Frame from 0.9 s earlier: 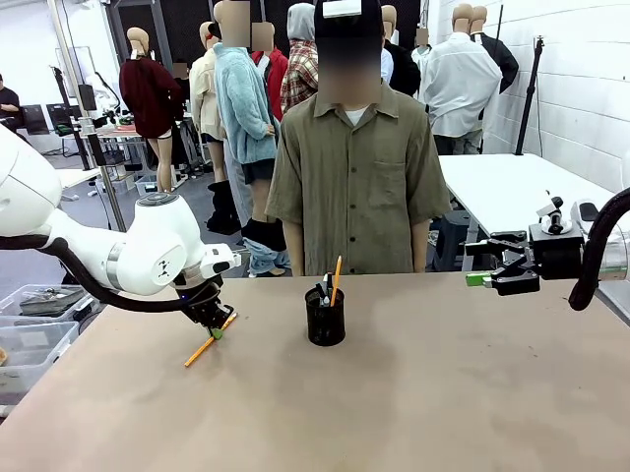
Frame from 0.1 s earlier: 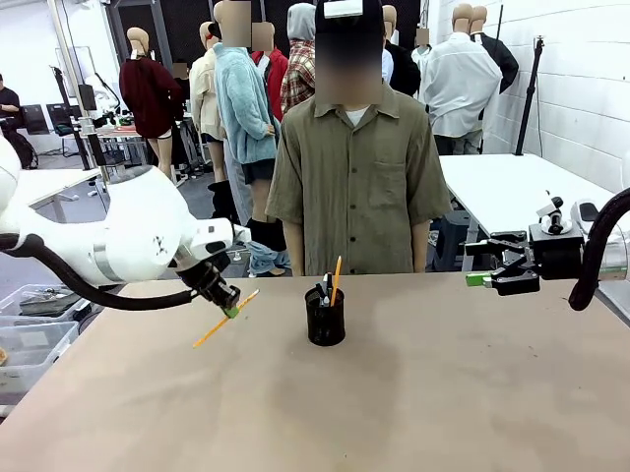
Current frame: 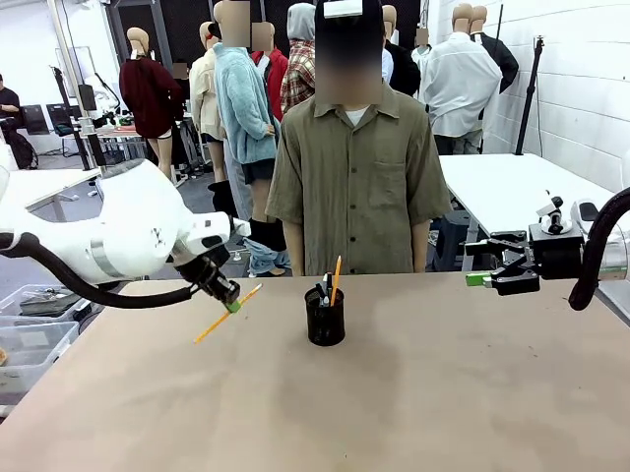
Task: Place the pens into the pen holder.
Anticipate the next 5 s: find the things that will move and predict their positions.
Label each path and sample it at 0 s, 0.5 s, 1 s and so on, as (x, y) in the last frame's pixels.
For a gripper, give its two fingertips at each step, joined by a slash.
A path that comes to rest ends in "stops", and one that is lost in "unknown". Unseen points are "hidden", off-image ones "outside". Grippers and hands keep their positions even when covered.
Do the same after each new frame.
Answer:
orange pencil with eraser: (228, 314) (250, 290) (268, 269) (272, 261) (277, 253) (289, 249) (304, 245) (312, 253) (319, 262) (320, 269) (320, 274)
robot's left gripper: (237, 308)/(235, 307) (259, 272)/(258, 271) (270, 267)/(270, 266) (271, 263)/(271, 262) (272, 253)/(274, 252) (293, 250)/(294, 248) (303, 243)/(305, 242) (317, 250)/(318, 248) (321, 258)/(322, 256) (320, 266)/(322, 264) (320, 269)/(322, 268)

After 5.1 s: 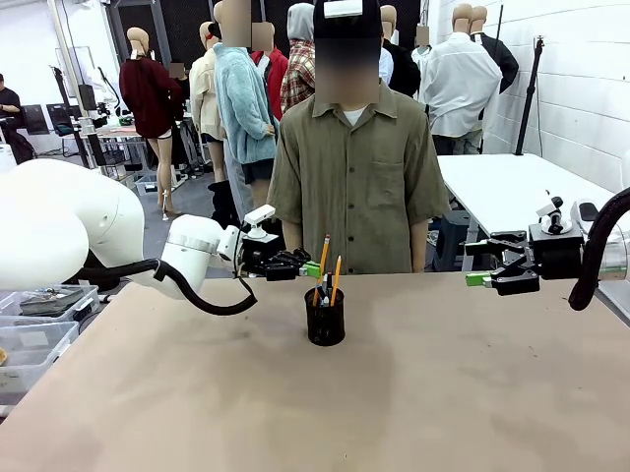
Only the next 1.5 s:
orange pencil with eraser: (320, 275) (322, 284) (324, 293) (325, 298)
robot's left gripper: (320, 271)/(322, 269) (318, 276)/(327, 268) (296, 274)/(315, 260) (242, 267)/(253, 253)

